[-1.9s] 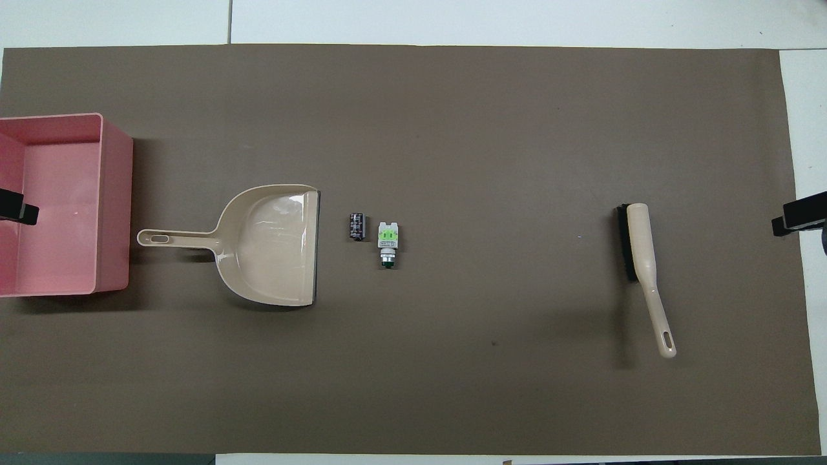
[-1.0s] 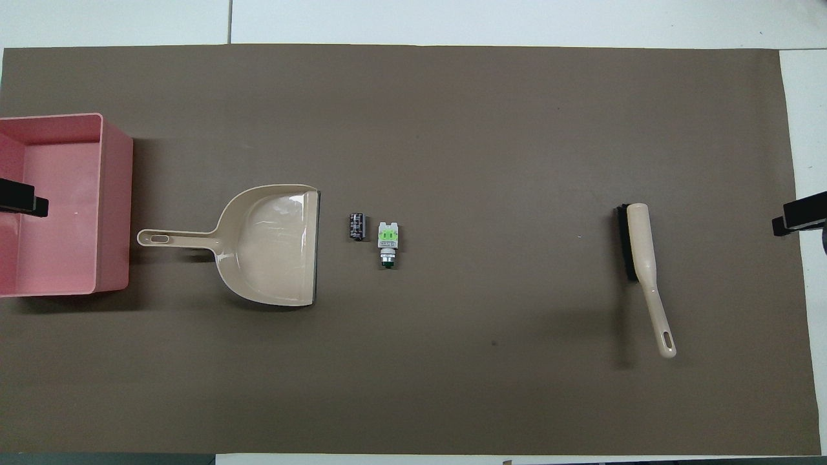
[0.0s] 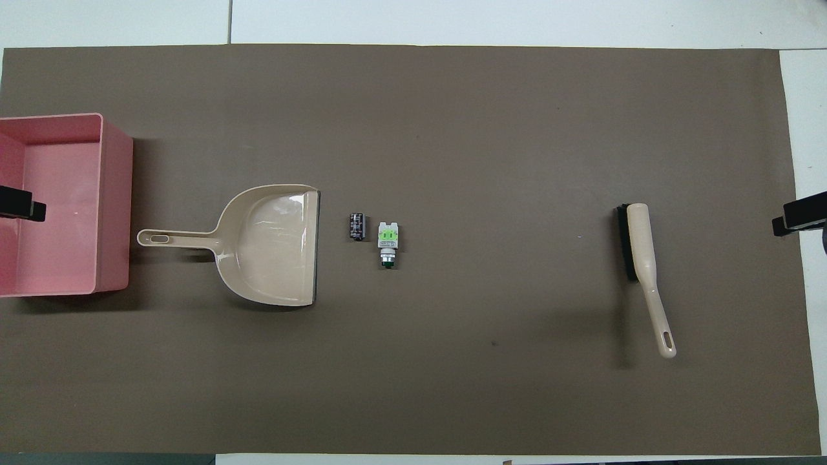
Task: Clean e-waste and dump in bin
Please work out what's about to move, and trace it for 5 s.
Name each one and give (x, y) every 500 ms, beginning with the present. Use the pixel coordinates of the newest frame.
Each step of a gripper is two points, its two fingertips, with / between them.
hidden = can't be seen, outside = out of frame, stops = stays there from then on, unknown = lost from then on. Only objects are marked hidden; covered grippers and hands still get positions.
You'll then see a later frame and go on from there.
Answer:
beige dustpan: (248, 244) (248, 244) (248, 244) (248, 244) (248, 244) (248, 244) (248, 244) (248, 244) (248, 242) (243, 235) (239, 227)
beige hand brush: (645, 273) (645, 273) (645, 273) (645, 273) (645, 273) (645, 273) (645, 273) (645, 273) (646, 271) (626, 260) (571, 261)
robot's left gripper: (36, 211)/outside (41, 212)/outside (45, 216)/outside (76, 244)/(54, 186) (130, 264)/(125, 209) (180, 256)/(178, 207) (191, 255)/(188, 208) (198, 265)/(195, 220) (203, 255)/(201, 232) (197, 247)/(196, 231) (190, 229)/(191, 212)
robot's right gripper: outside/(780, 227) outside/(776, 235) (800, 262)/(736, 262) (721, 278)/(667, 280) (685, 297)/(636, 300) (675, 315)/(629, 317) (674, 320)/(630, 322) (676, 319)/(635, 320) (660, 321)/(646, 321) (650, 312)/(636, 313) (589, 312)/(575, 314)

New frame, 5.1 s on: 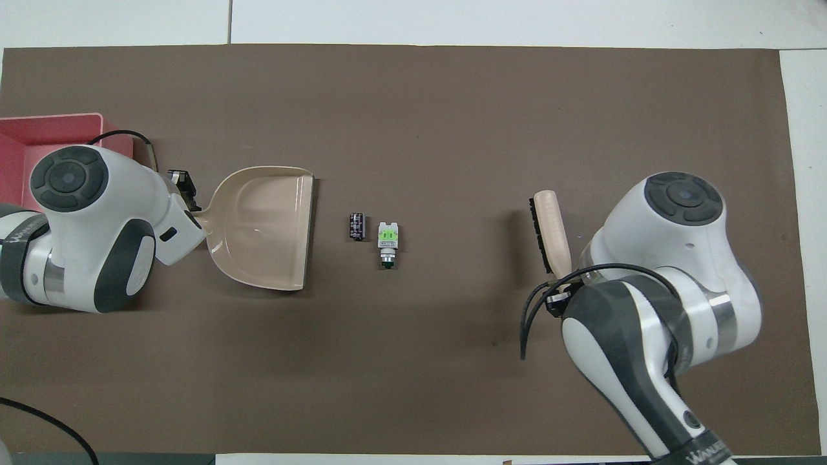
beige dustpan: (239, 226) (242, 225) (251, 227) (257, 230) (269, 231) (270, 232) (270, 232) (270, 232) (270, 232) (261, 226) (251, 224)
beige hand brush: (560, 264) (506, 271) (459, 272) (430, 272) (414, 270) (394, 267) (370, 263) (342, 258) hidden hidden hidden
black capacitor: (357, 226) (357, 226) (357, 226) (357, 226) (357, 226) (354, 226) (333, 227) (297, 220) hidden hidden (282, 209)
green and white push-button switch: (388, 244) (388, 244) (388, 244) (388, 244) (386, 244) (380, 243) hidden hidden hidden hidden (298, 221)
robot's left gripper: (191, 224)/(193, 208) (194, 215)/(198, 199) (204, 215)/(209, 199) (207, 221)/(211, 205) (220, 224)/(224, 208) (220, 225)/(224, 209) (220, 225)/(224, 209) (221, 225)/(224, 209) (220, 225)/(224, 210) (216, 224)/(220, 208) (212, 221)/(215, 205)
robot's right gripper: (577, 315)/(562, 317) (520, 321)/(506, 322) (469, 322)/(456, 322) (438, 322)/(424, 322) (417, 322)/(403, 321) (394, 320)/(381, 319) (361, 313)/(348, 311) (323, 311)/(310, 307) (308, 306)/(295, 302) (317, 299)/(303, 295) (419, 287)/(404, 286)

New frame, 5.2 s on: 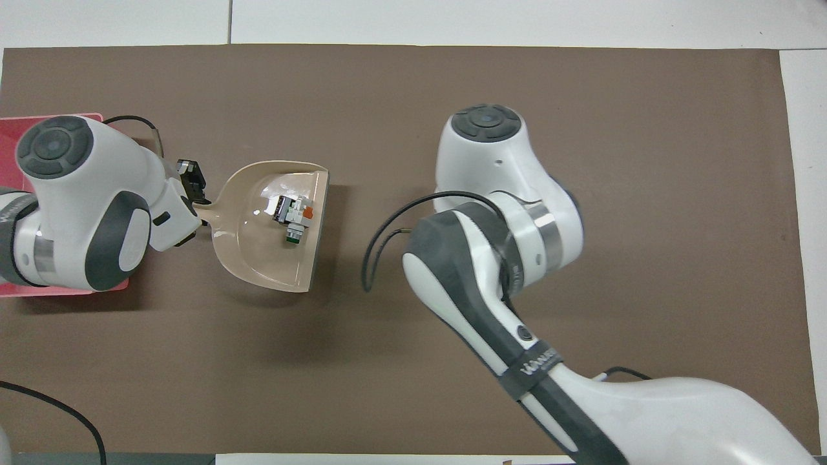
beige dustpan: (248, 223) (153, 198) (60, 200) (0, 207) (0, 197) (0, 205) (46, 211) (129, 216) (211, 222) (221, 221) (227, 222)
beige hand brush: hidden (570, 264) (618, 277) (640, 286) (649, 289) stops
black capacitor: (282, 209) (173, 179) hidden hidden (13, 191) (62, 201) hidden hidden hidden hidden hidden
green and white push-button switch: (298, 221) (205, 193) (94, 195) (10, 205) (38, 197) (99, 200) hidden hidden hidden hidden hidden
robot's left gripper: (197, 219)/(200, 202) (95, 201)/(97, 183) outside outside outside outside outside (98, 215)/(102, 197) (158, 217)/(161, 200) (171, 217)/(173, 201) (178, 219)/(181, 200)
robot's right gripper: (461, 292)/(446, 292) (573, 321)/(558, 320) (646, 328)/(633, 329) (658, 337)/(645, 339) (665, 340)/(652, 342) (680, 336)/(643, 339) (698, 295)/(649, 300) (731, 248)/(675, 254) (807, 221)/(738, 227) outside/(803, 228) outside/(800, 227)

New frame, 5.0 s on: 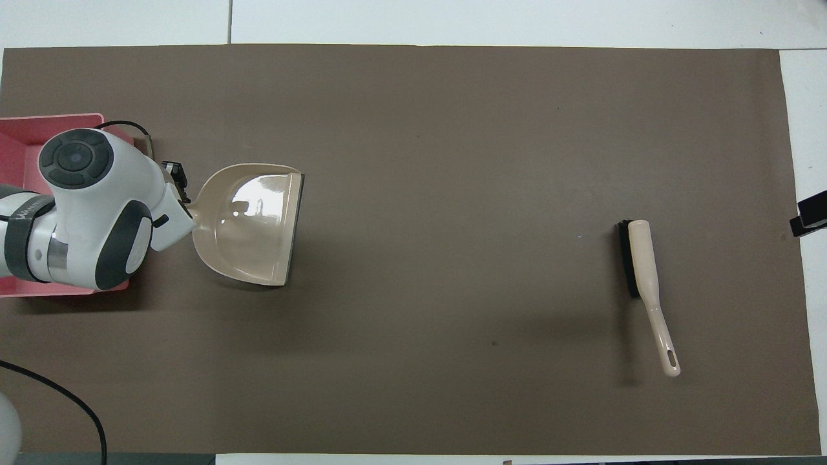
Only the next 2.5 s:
robot's left gripper: (178, 219)/(182, 200) (177, 223)/(177, 185) (166, 234)/(132, 196) (131, 215)/(78, 202) (47, 196)/outside (43, 211)/outside

